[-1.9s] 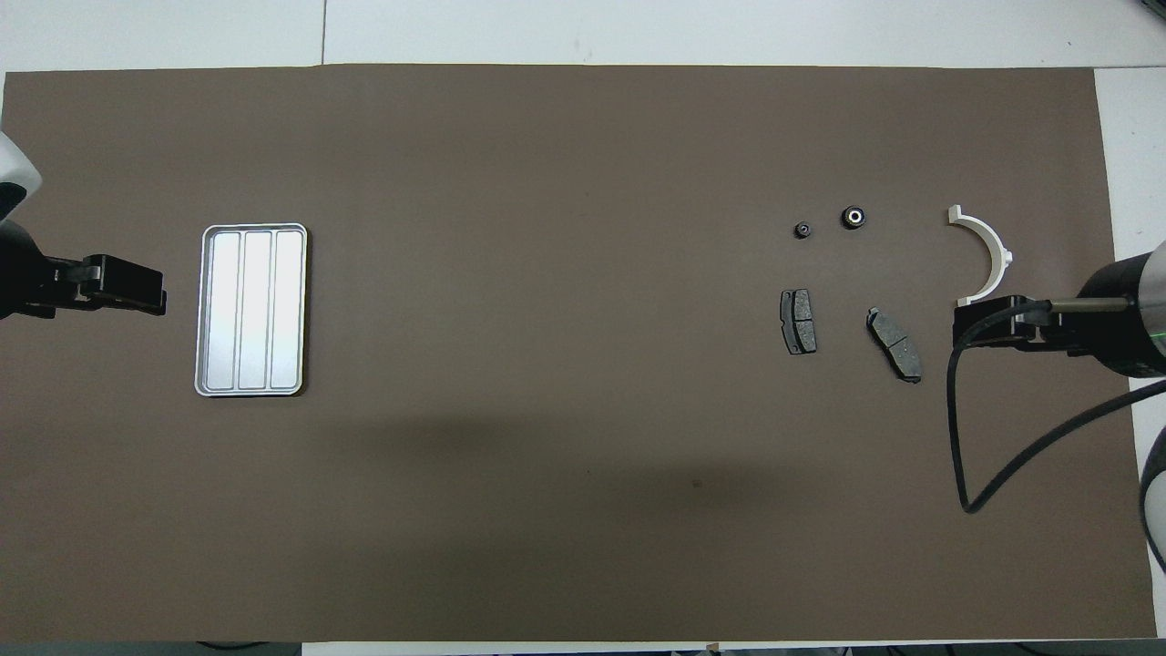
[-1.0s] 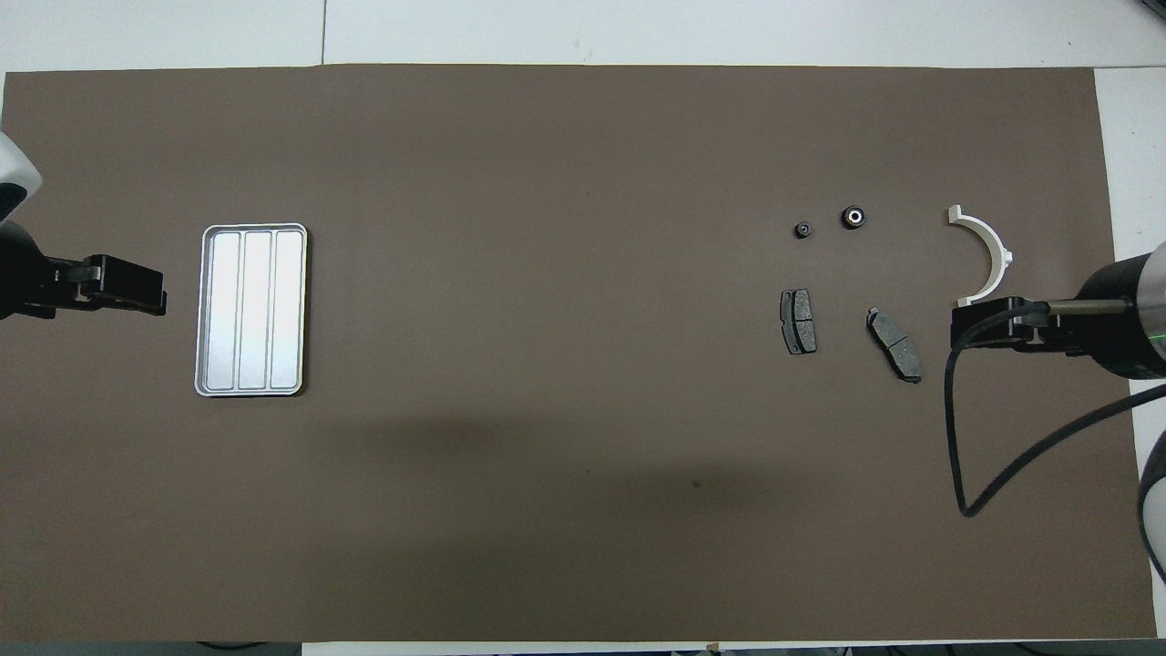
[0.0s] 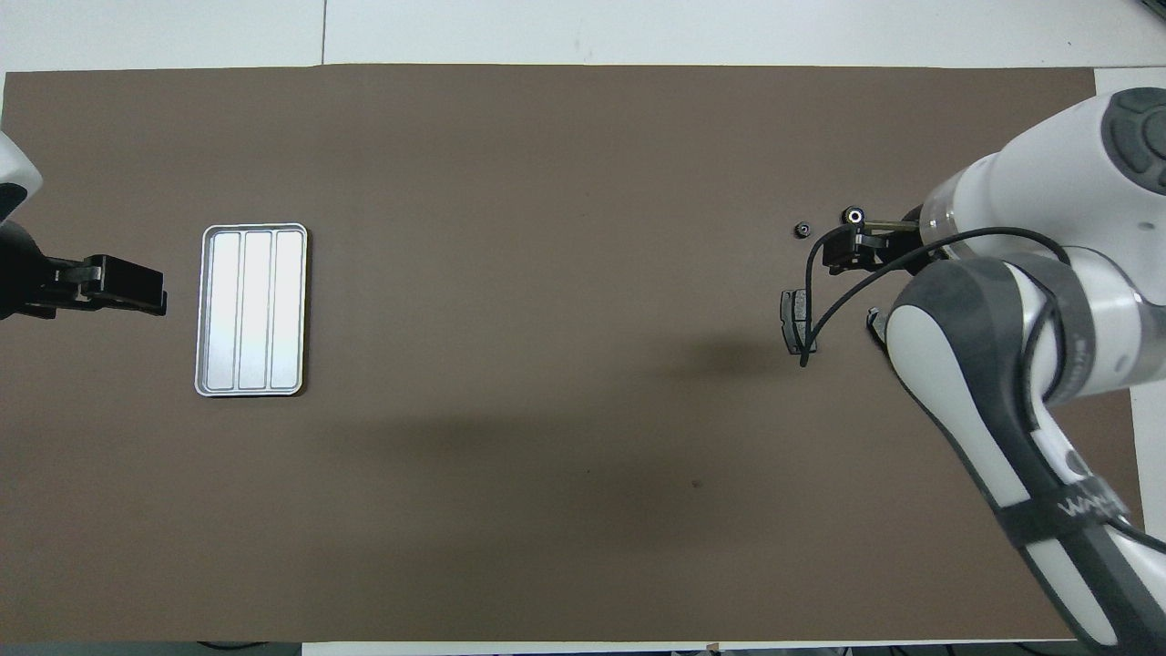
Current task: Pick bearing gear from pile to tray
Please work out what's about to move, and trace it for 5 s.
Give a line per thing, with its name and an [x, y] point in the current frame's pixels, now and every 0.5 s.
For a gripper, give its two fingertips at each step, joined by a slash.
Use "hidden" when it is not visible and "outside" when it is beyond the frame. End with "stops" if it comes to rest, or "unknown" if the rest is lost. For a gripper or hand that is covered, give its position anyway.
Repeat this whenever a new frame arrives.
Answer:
robot's right gripper: [918, 277]/[838, 268] [845, 255]/[778, 242] [835, 247]/[773, 234] [833, 240]/[777, 228] [826, 233]/[788, 225] [814, 229]/[798, 226] [825, 233]/[809, 230] [797, 247]/[777, 242] [594, 308]/[578, 295] [533, 347]/[522, 334] [541, 346]/[530, 335]

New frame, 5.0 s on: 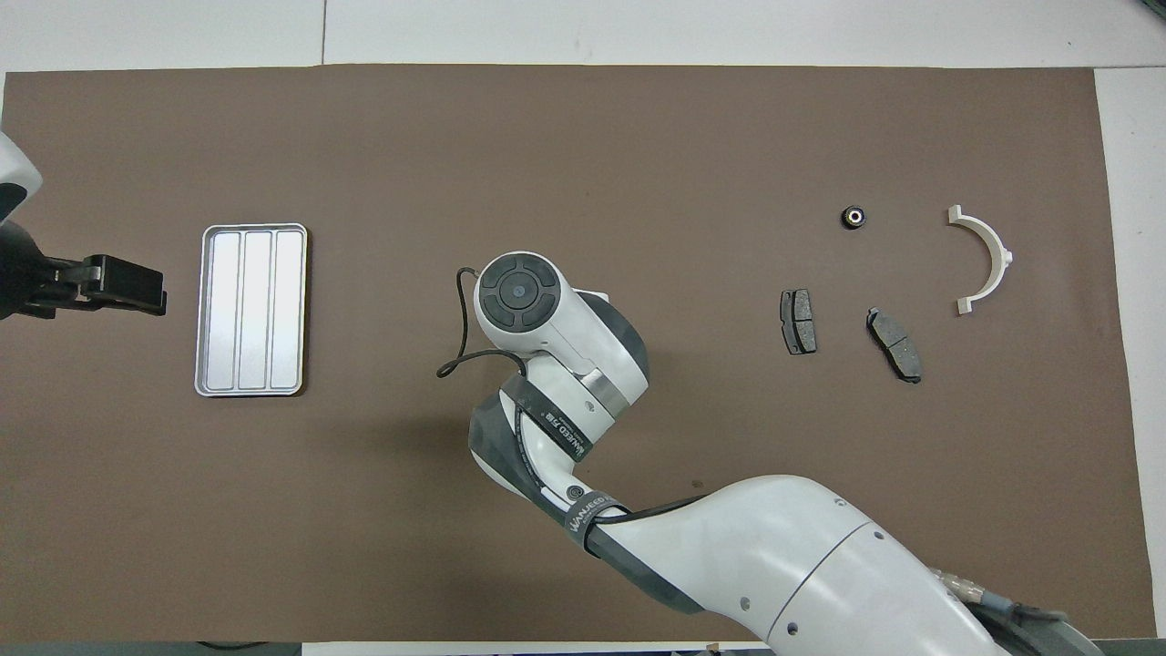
robot's left gripper: [153, 302]/[48, 306] [153, 302]/[48, 306] [141, 312]/[34, 317] [176, 339]/[66, 358] [317, 336]/[223, 355] [489, 366]/[418, 380] [534, 360]/[471, 374] [551, 337]/[489, 351] [556, 334]/[495, 348] [555, 334]/[500, 347] [534, 335]/[519, 338]
robot's right gripper: [541, 346]/[531, 335] [562, 350]/[534, 319] [683, 281]/[626, 243] [872, 213]/[800, 202] [904, 222]/[838, 209] [897, 229]/[836, 215] [889, 229]/[830, 213] [876, 226]/[838, 216] [870, 223]/[848, 218] [884, 221]/[859, 217] [851, 232]/[822, 225]

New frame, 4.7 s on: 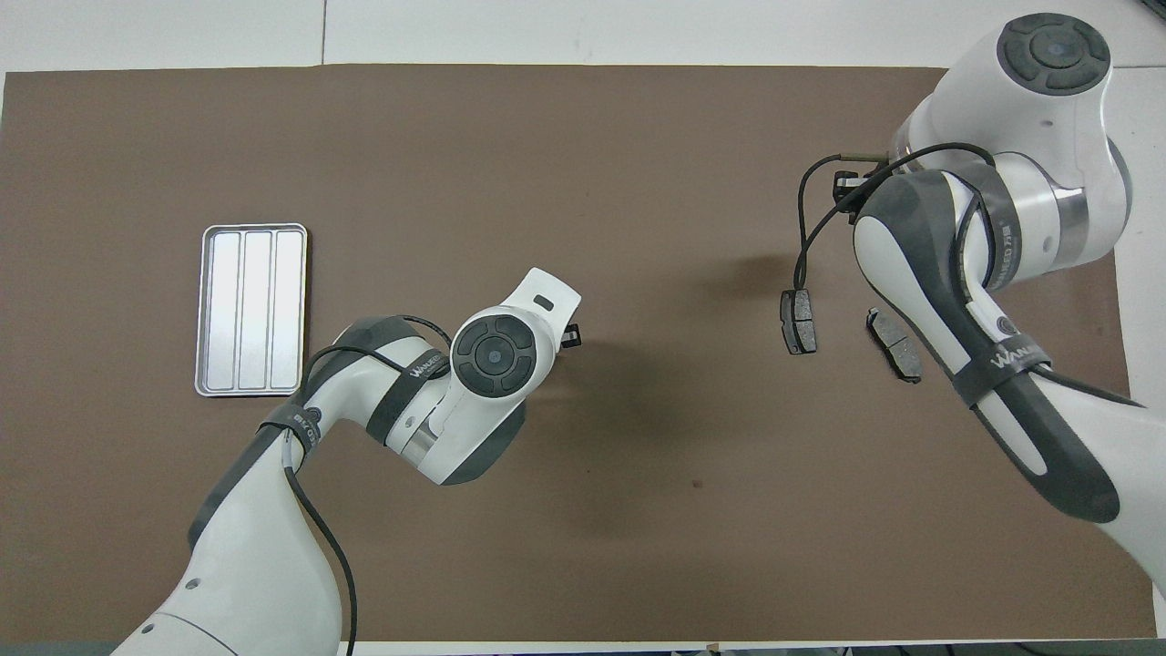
robot's left gripper: [550, 336]/[506, 345] [517, 327]/[501, 330] [243, 287]/[224, 287] [230, 329]/[213, 328] [250, 347]/[234, 347] [277, 345]/[261, 345] [277, 345]/[261, 345] [280, 346]/[249, 345] [334, 312]/[275, 314] [516, 317]/[454, 323] [558, 327]/[498, 335]
robot's right gripper: [882, 220]/[855, 217] [826, 238]/[799, 229] [791, 249]/[764, 237] [658, 289]/[636, 272] [568, 336]/[549, 319] [544, 344]/[528, 328] [554, 348]/[530, 323] [608, 311]/[563, 266] [759, 230]/[694, 207] [841, 203]/[770, 192] [851, 204]/[779, 197]

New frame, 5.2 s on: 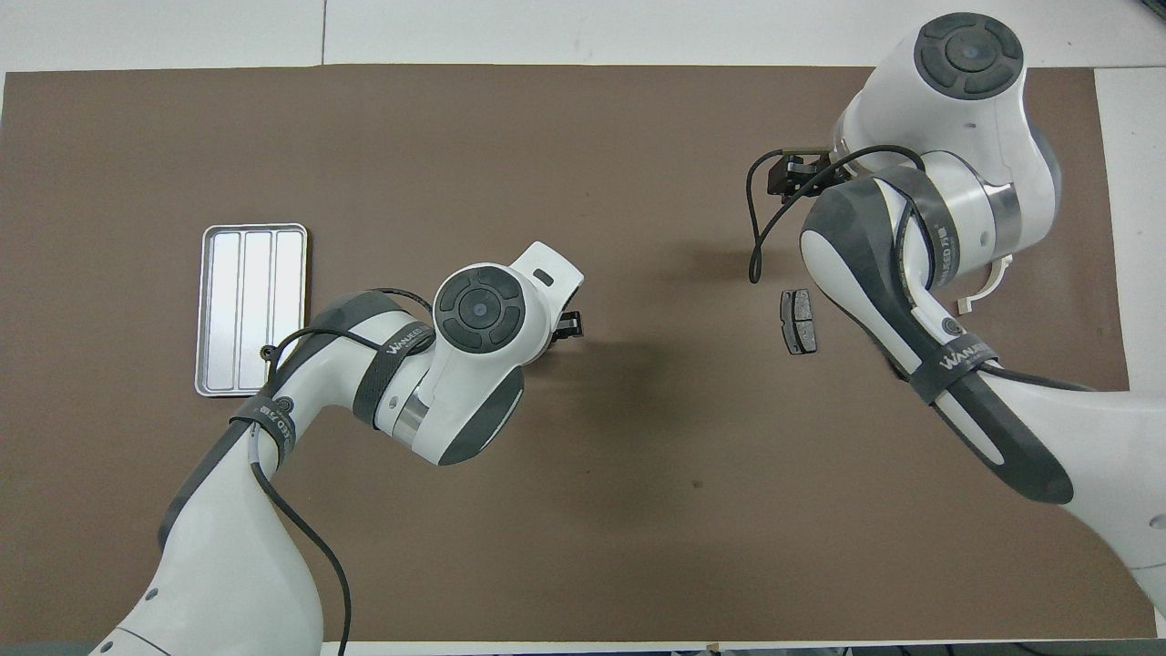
robot's left gripper: [557, 328]/[498, 335] [560, 324]/[502, 332] [561, 326]/[507, 333] [564, 330]/[513, 337] [563, 333]/[512, 339] [555, 333]/[523, 337] [526, 312]/[503, 315] [313, 260]/[287, 261] [242, 269]/[217, 268] [259, 283]/[236, 282] [268, 287]/[241, 287]
robot's right gripper: [861, 201]/[788, 197] [921, 191]/[843, 192] [1030, 233]/[933, 237] [1071, 299]/[964, 299] [1058, 315]/[953, 312] [1046, 317]/[943, 313] stops

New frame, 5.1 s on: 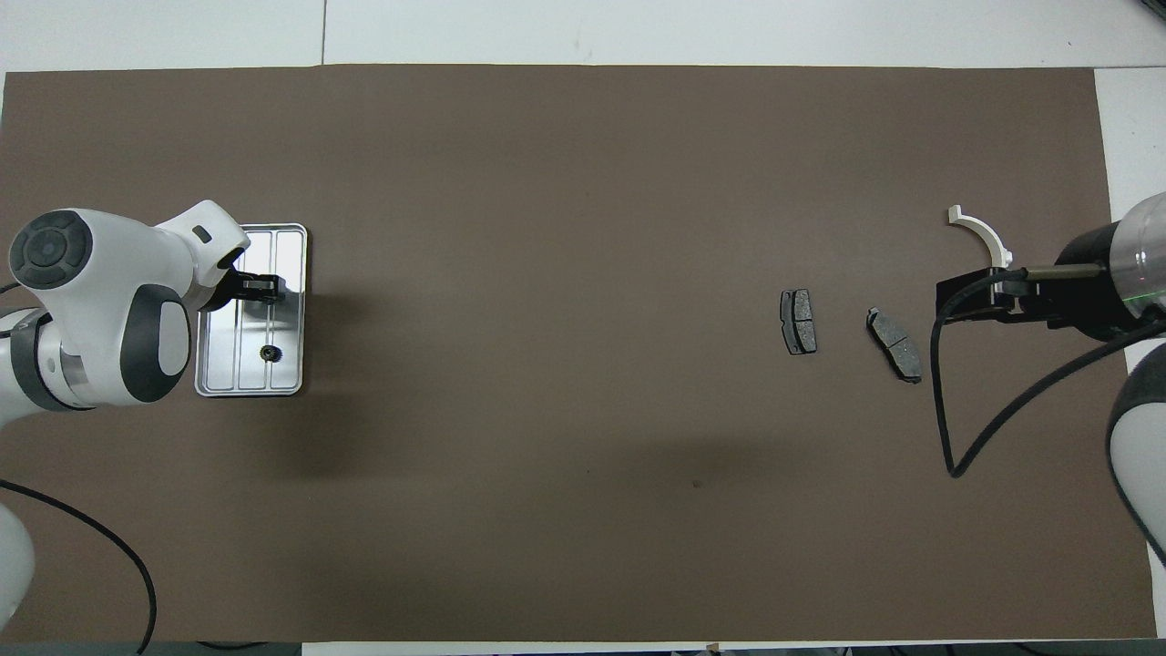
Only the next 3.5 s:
robot's left gripper: [272, 289]/[237, 288] [228, 248]/[155, 249] [97, 244]/[1, 251] [47, 274]/outside [52, 271]/outside [56, 276]/outside [55, 292]/outside [46, 300]/outside

